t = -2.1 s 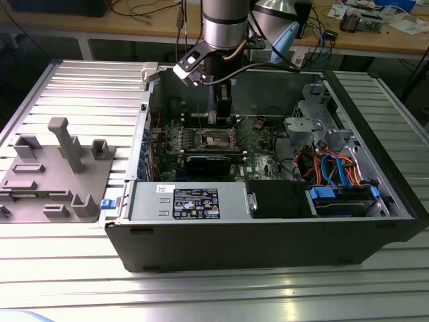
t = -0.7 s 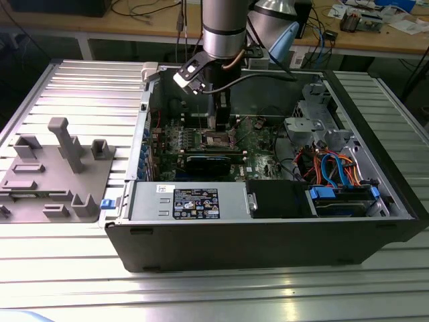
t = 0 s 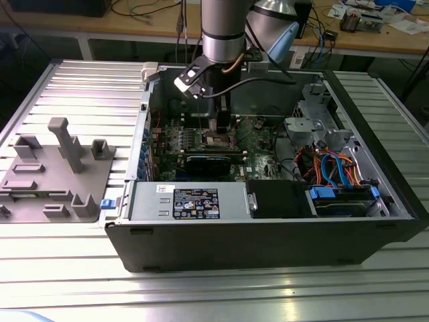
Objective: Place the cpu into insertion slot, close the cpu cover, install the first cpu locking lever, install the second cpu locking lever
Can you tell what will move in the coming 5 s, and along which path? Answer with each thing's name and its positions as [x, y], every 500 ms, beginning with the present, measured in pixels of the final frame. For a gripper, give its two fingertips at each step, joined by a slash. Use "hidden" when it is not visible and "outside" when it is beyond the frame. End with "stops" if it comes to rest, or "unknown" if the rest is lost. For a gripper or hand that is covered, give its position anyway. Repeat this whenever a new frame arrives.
square silver CPU chip: [219, 125] [218, 128] [218, 130] [217, 132] [217, 134] stops
black robot gripper: [221, 132]/[221, 119] [221, 135]/[220, 122] [220, 137]/[220, 124] [220, 139]/[219, 126] [219, 141]/[219, 128] stops

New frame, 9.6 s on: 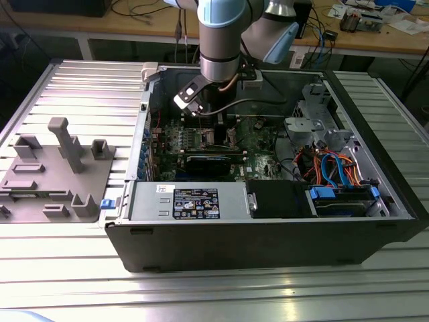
black robot gripper: [219, 144]/[219, 129] [219, 142]/[219, 128] [219, 139]/[219, 129] [219, 136]/[219, 131] [218, 136]/[218, 132] [218, 135]/[218, 132] stops

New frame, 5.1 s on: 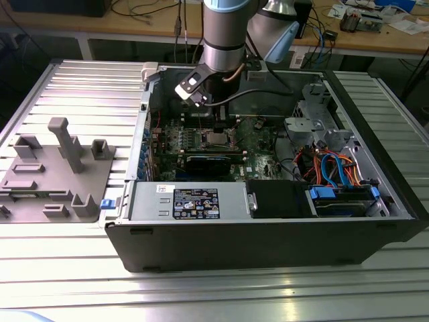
black robot gripper: [219, 132]/[219, 130] [219, 132]/[219, 130] [219, 131]/[219, 129] [219, 130]/[219, 128] [220, 128]/[220, 126] [220, 127]/[220, 125] [220, 126]/[220, 124] [220, 125]/[220, 123] [221, 125]/[221, 123] stops

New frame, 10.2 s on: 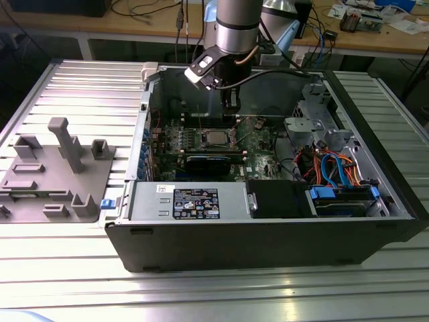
black robot gripper: [227, 120]/[227, 118] [228, 120]/[228, 118] [228, 120]/[228, 118] [230, 120]/[230, 118] [231, 119]/[231, 117] [231, 119]/[231, 117] [232, 119]/[232, 117] [232, 119]/[232, 117] [232, 119]/[232, 117] [238, 120]/[238, 118] [243, 121]/[243, 119]

